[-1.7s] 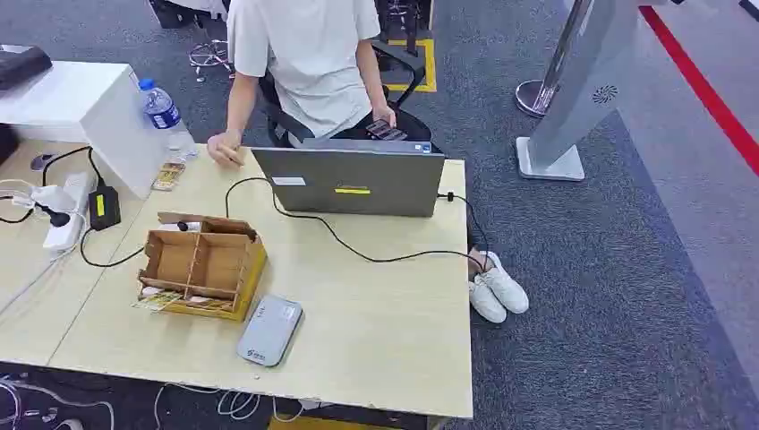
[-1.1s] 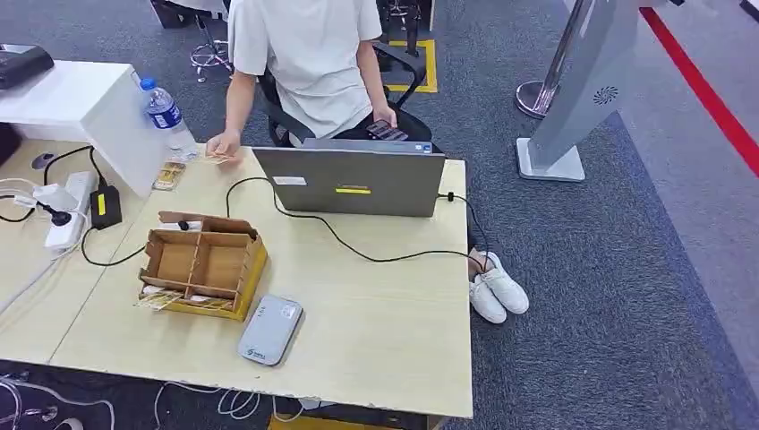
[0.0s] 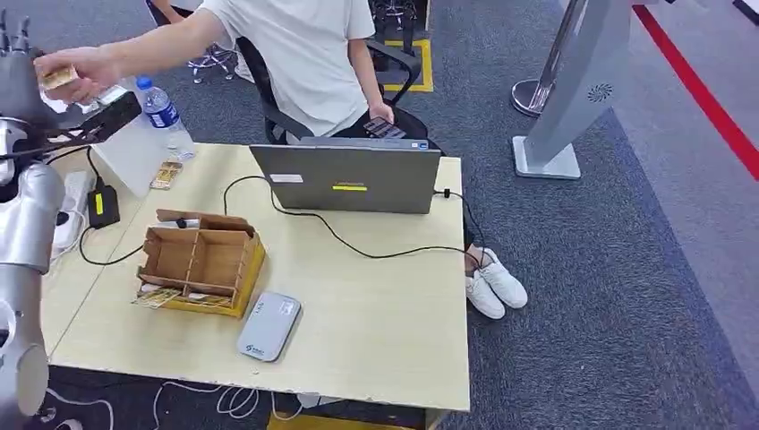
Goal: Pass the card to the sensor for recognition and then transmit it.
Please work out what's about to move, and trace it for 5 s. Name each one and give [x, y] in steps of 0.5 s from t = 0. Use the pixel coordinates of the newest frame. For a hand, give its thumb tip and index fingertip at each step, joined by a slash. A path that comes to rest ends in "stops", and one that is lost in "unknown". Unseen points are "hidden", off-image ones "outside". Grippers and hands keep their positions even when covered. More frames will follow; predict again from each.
yellow printed card: [58, 78] [81, 96] [103, 111] [116, 118] hidden [211, 219] hidden hidden [281, 285] [232, 150] [223, 120]
black smartphone: [383, 129] [382, 129] [382, 124] [376, 93] [369, 63] [369, 60] [366, 67] [362, 73] [361, 80] [366, 82] [368, 79]
robot hand: [81, 109]/[25, 19] [91, 112]/[61, 61] [105, 116]/[95, 97] [129, 126]/[121, 108] [170, 171]/[166, 155] [220, 240]/[222, 225] [245, 274]/[251, 261] [270, 309]/[279, 297] [279, 289]/[288, 276] [231, 161]/[232, 146] [213, 126]/[204, 88]
human hand on the left: [39, 65]/[46, 88] [77, 87]/[78, 104] [151, 98]/[150, 110] [303, 100]/[308, 109] [331, 133]/[333, 141] [332, 133]/[334, 141] [332, 133]/[334, 141] [332, 133]/[334, 141] [333, 133]/[335, 141] [279, 102]/[298, 109] [251, 104]/[271, 108]
human hand on the right: [374, 119]/[390, 124] [373, 118]/[390, 123] [371, 113]/[389, 117] [372, 80]/[382, 87] [377, 49]/[372, 63] [372, 48]/[374, 63] [366, 57]/[375, 70] [361, 65]/[376, 76] [361, 73]/[376, 82] [368, 70]/[377, 80] [374, 67]/[374, 80]
background human hand: [186, 21]/[184, 30] [182, 31]/[179, 40] [178, 39]/[174, 49] stops

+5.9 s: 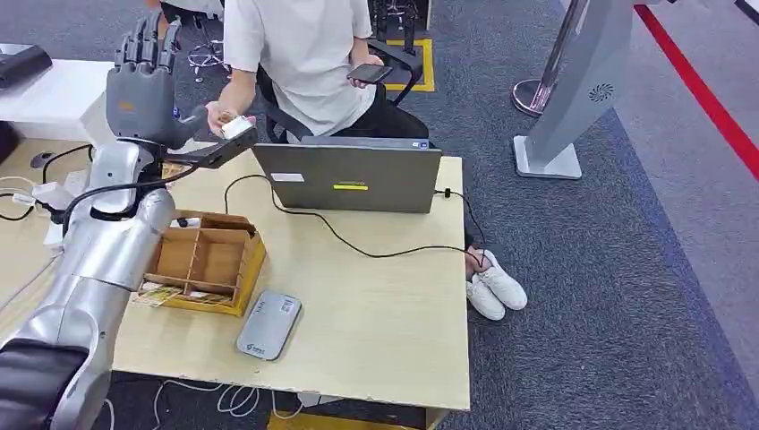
yellow printed card: [230, 119] [246, 149] [249, 152] [250, 152] [250, 152] [250, 152] [250, 152] [250, 152] [248, 160] [241, 178] [234, 197]
yellow printed card: [208, 299] [208, 299] [208, 299] [208, 299] [208, 299] [208, 299] [208, 299] [194, 279] [186, 237] [186, 160] [186, 83]
robot hand: [202, 112]/[176, 23] [212, 235]/[212, 163] [197, 334]/[215, 267] [194, 351]/[211, 286] [205, 333]/[214, 273] [214, 316]/[217, 266] [216, 301]/[219, 286] [193, 291]/[196, 275] [181, 253]/[182, 236] [184, 173]/[185, 155] [188, 93]/[187, 73]
human hand on the left: [218, 126]/[234, 122] [242, 147]/[251, 157] [245, 149]/[253, 160] [246, 150]/[254, 160] [245, 150]/[254, 160] [244, 150]/[254, 159] [244, 150]/[254, 159] [245, 150]/[255, 159] [238, 137]/[245, 147] [219, 104]/[221, 115] [201, 72]/[197, 84]

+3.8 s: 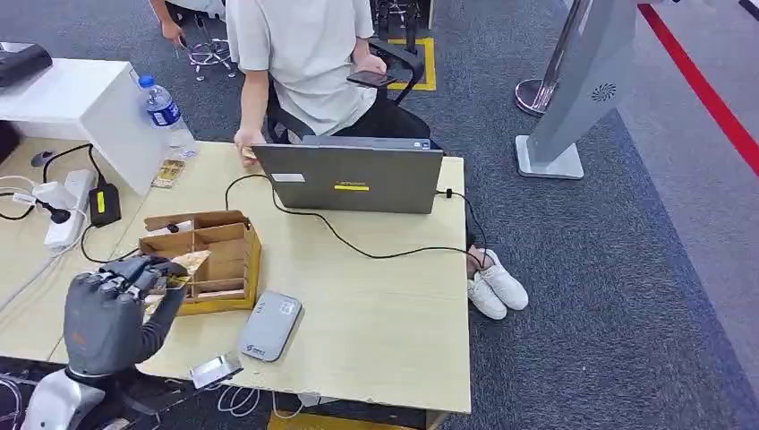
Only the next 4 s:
yellow printed card: [250, 152] [243, 171] [237, 190] [232, 201] stops
yellow printed card: [186, 267] [186, 191] [186, 114] [186, 68] hidden hidden hidden hidden [222, 292]
black smartphone: [371, 78] [370, 77] [368, 76] [369, 81] [371, 97] [374, 113] [373, 118] [372, 124] [371, 129]
robot hand: [179, 285]/[181, 268] [183, 205]/[184, 187] [186, 125]/[186, 106] [189, 77]/[187, 57] outside outside outside outside outside
human hand on the left: [245, 150]/[255, 159] [227, 117]/[231, 128] [208, 85]/[207, 96] [205, 92]/[201, 105] [224, 157]/[225, 174] [243, 223]/[248, 244] [232, 248]/[230, 263] [222, 272]/[212, 282] [211, 297]/[193, 302]
human hand on the right: [382, 70]/[372, 86] [381, 69]/[371, 84] [380, 67]/[371, 82] [381, 74]/[372, 87] [384, 93]/[376, 104] [388, 112]/[379, 120] [387, 118]/[378, 125] [387, 124]/[376, 129] [387, 129]/[375, 134]

